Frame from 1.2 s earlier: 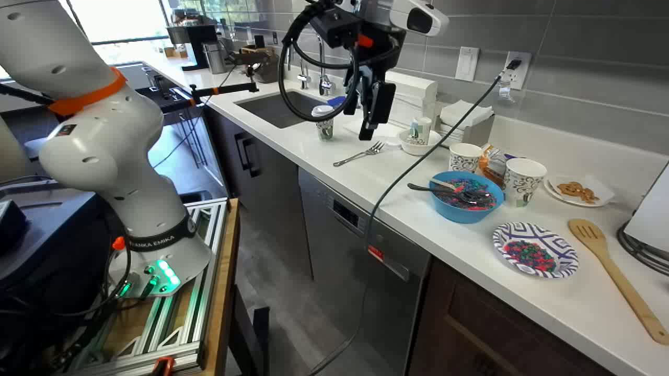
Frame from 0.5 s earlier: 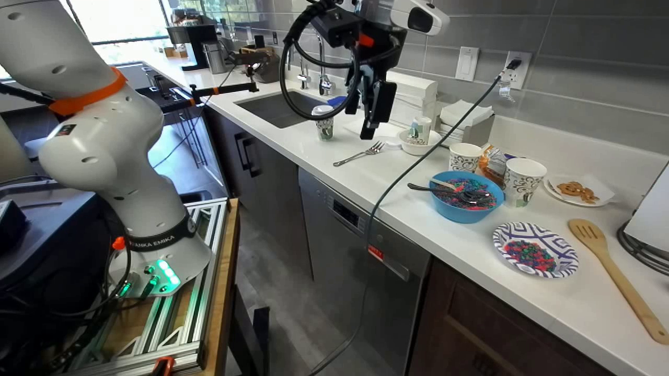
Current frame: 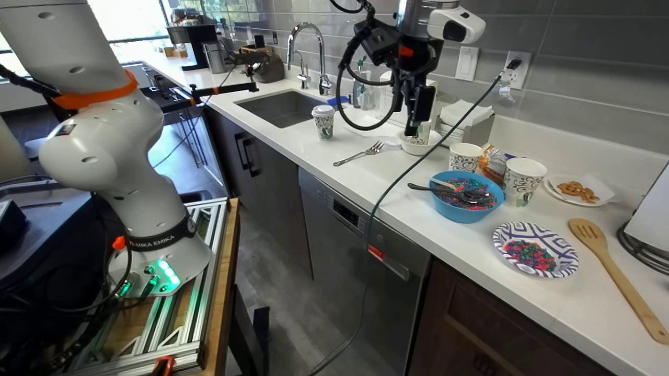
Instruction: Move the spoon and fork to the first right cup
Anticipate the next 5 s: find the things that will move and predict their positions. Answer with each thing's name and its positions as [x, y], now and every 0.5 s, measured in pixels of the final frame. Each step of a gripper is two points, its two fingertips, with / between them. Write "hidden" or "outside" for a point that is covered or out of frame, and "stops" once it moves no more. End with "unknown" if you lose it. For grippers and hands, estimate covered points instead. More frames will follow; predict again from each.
gripper: [409, 136]/[395, 114] [446, 145]/[435, 124] [466, 149]/[456, 128] [483, 148]/[472, 127] [485, 148]/[473, 127] [486, 149]/[474, 129] [494, 151]/[483, 132] [492, 151]/[485, 139] [490, 151]/[485, 144] [488, 149]/[487, 146] [489, 144]/[487, 141]

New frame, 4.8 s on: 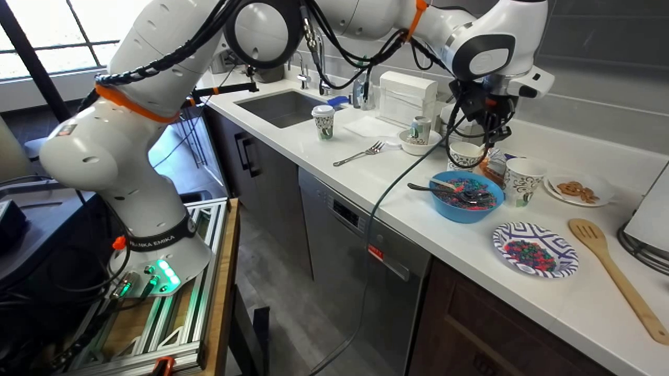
white plastic spoon: [467, 162] [470, 154] [480, 139] [493, 126] [510, 123] [528, 128] [533, 139] [539, 149] [537, 159] [531, 170] [528, 176]
gripper: [489, 148]/[487, 144] [493, 137]/[491, 134] [504, 121]/[502, 118] [518, 107]/[515, 104] [538, 98]/[535, 95] [555, 106]/[553, 103] [561, 119]/[560, 115] [564, 129]/[564, 124] [562, 139]/[561, 135] [552, 152]/[552, 148] [549, 159]/[548, 152]

